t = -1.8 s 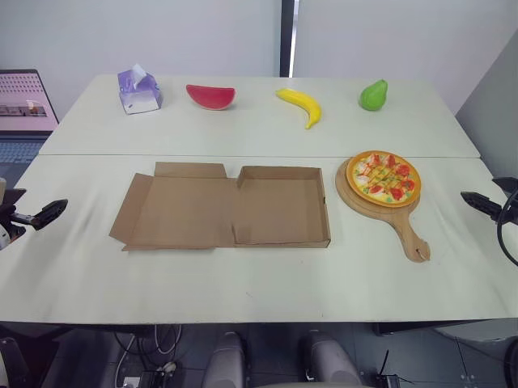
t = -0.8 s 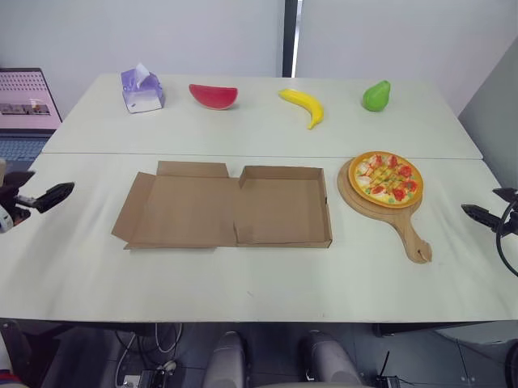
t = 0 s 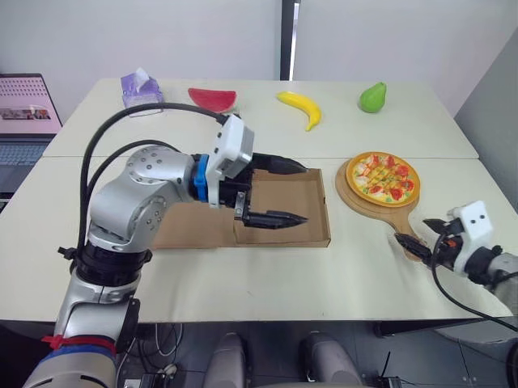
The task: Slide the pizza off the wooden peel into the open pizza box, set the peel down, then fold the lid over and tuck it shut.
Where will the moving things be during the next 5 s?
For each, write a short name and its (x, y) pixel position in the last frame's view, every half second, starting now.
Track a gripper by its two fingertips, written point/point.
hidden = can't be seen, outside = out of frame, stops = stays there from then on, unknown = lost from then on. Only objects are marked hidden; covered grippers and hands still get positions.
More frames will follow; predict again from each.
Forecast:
toy pizza: (384, 179) (382, 177) (383, 171) (343, 109) (291, 123) (286, 152) (285, 192) (280, 208) (285, 210) (279, 211) (275, 211)
wooden pizza peel: (382, 199) (381, 197) (381, 192) (343, 127) (294, 138) (290, 148) (291, 139) (291, 107) (364, 96) (407, 178) (404, 200)
left gripper: (308, 170)/(308, 220) (307, 168)/(309, 218) (303, 162)/(309, 211) (260, 141)/(274, 183) (198, 156)/(220, 192) (204, 155)/(226, 192) (205, 154)/(227, 192) (208, 154)/(229, 192) (235, 154)/(253, 194) (267, 152)/(280, 195) (246, 156)/(265, 190)
right gripper: (422, 221)/(394, 234) (411, 219)/(392, 228) (403, 215)/(391, 221) (383, 153)/(368, 164) (345, 154)/(334, 171) (338, 162)/(329, 179) (339, 154)/(330, 171) (342, 127)/(330, 145) (402, 127)/(388, 141) (428, 205)/(416, 212) (425, 162)/(398, 176)

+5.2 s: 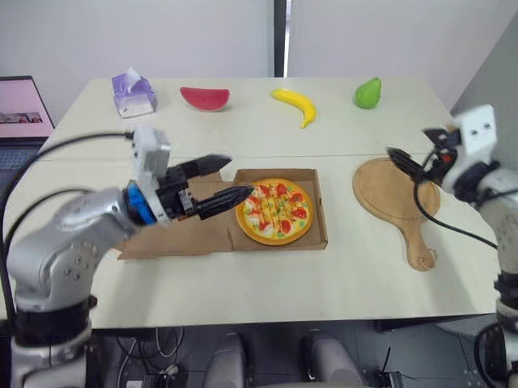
toy pizza: (274, 211) (285, 211) (285, 211) (284, 210) (283, 209) (282, 208) (278, 207) (265, 209) (259, 206) stops
cardboard pizza box: (220, 212) (231, 208) (231, 208) (229, 200) (226, 193) (227, 184) (239, 175) (255, 168) (262, 163) stops
left gripper: (232, 158)/(254, 188) (146, 237)/(149, 240) (138, 234)/(142, 237) (138, 220)/(142, 223) (138, 206)/(142, 209) (144, 189)/(147, 192) (166, 159)/(169, 162) (201, 118)/(203, 121) (220, 107)/(222, 109) stops
right gripper: (422, 130)/(387, 149) (291, 120)/(278, 159) (265, 140)/(257, 184) (285, 138)/(277, 170) (304, 135)/(296, 156) (324, 148)/(321, 156) (327, 184)/(326, 187) (319, 216)/(318, 219) (313, 201)/(308, 211) (323, 136)/(306, 155) (322, 106)/(304, 117)

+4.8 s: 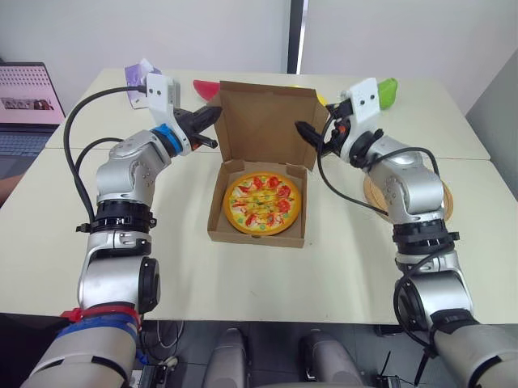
toy pizza: (261, 204) (261, 204) (261, 203) (260, 203) (260, 202) (258, 201) (257, 200) (255, 200) (252, 200) (247, 200) (242, 200)
cardboard pizza box: (263, 162) (262, 160) (260, 163) (258, 167) (256, 170) (253, 169) (249, 169) (248, 170) (246, 185) (240, 191) (235, 187)
left gripper: (220, 107)/(222, 109) (219, 103)/(222, 105) (216, 108)/(218, 110) (212, 113)/(215, 116) (209, 119)/(211, 121) (205, 124)/(208, 127) (202, 129)/(204, 132) (202, 130)/(204, 133) (199, 154)/(201, 157) (192, 162)/(195, 164) (169, 158)/(172, 161)
right gripper: (323, 106)/(295, 123) (321, 106)/(316, 109) (316, 110)/(312, 113) (312, 114)/(308, 117) (308, 118)/(304, 120) (300, 117)/(297, 119) (293, 116)/(291, 118) (291, 117)/(288, 120) (290, 140)/(288, 142) (284, 149)/(282, 152) (281, 143)/(278, 146)

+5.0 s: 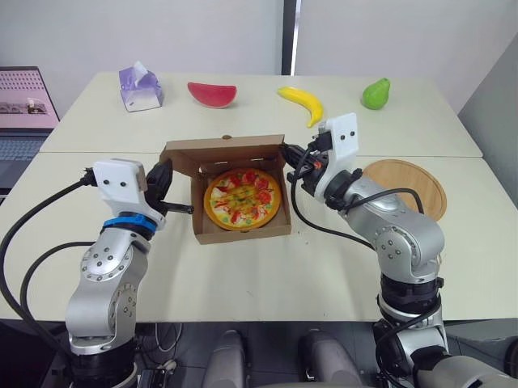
cardboard pizza box: (235, 187) (234, 186) (233, 182) (233, 188) (237, 198) stops
left gripper: (169, 158)/(172, 161) (170, 155)/(173, 158) (168, 141)/(172, 144) (172, 157)/(176, 159) (174, 175)/(177, 177) (179, 184)/(182, 187) (175, 192)/(182, 197) (153, 197)/(172, 206) (180, 203)/(185, 207) (190, 200)/(191, 203) (195, 194)/(197, 197)
right gripper: (281, 143)/(278, 146) (280, 142)/(278, 145) (281, 141)/(278, 144) (280, 145)/(278, 149) (300, 167)/(278, 182) (279, 162)/(269, 171) (262, 162)/(261, 165) (261, 174)/(260, 177) (261, 182)/(260, 184) (261, 186)/(260, 188) (261, 189)/(260, 191)

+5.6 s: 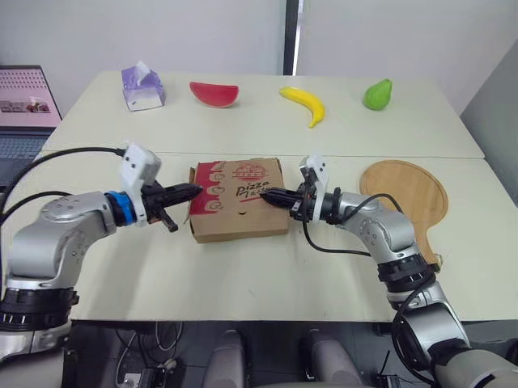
left gripper: (202, 187)/(203, 190) (209, 191)/(210, 194) (213, 195)/(213, 198) (214, 199)/(215, 201) (214, 200)/(214, 202) (212, 200)/(213, 202) (214, 201)/(215, 203) (209, 203)/(210, 206) (194, 207)/(195, 209) (184, 210)/(185, 213) (193, 214)/(194, 217)
right gripper: (261, 192)/(260, 195) (272, 187)/(271, 218) (272, 183)/(270, 225) (270, 184)/(266, 224) (285, 194)/(283, 215) (294, 203)/(293, 207) (276, 200)/(275, 203) (263, 193)/(262, 196) (263, 201)/(262, 204) (262, 208)/(261, 210) (262, 207)/(261, 209)

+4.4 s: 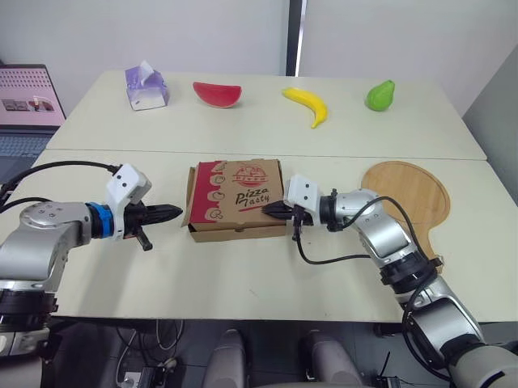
cardboard pizza box: (236, 200) (239, 201) (242, 201) (241, 202) (240, 202) (241, 202) (241, 203) (241, 206) (244, 207) stops
left gripper: (182, 209)/(183, 212) (192, 213)/(192, 216) (198, 214)/(198, 217) (199, 204)/(199, 207) (208, 210)/(209, 212) (197, 197)/(198, 200) (193, 192)/(194, 195) (200, 202)/(201, 205) (203, 207)/(204, 209) (204, 187)/(204, 189) (220, 186)/(221, 189)
right gripper: (262, 208)/(261, 210) (262, 207)/(261, 209) (261, 206)/(261, 208) (261, 205)/(260, 207) (262, 207)/(261, 210) (270, 188)/(269, 190) (277, 182)/(276, 184) (282, 194)/(281, 198) (291, 200)/(290, 203) (299, 181)/(297, 191) (285, 188)/(283, 219)

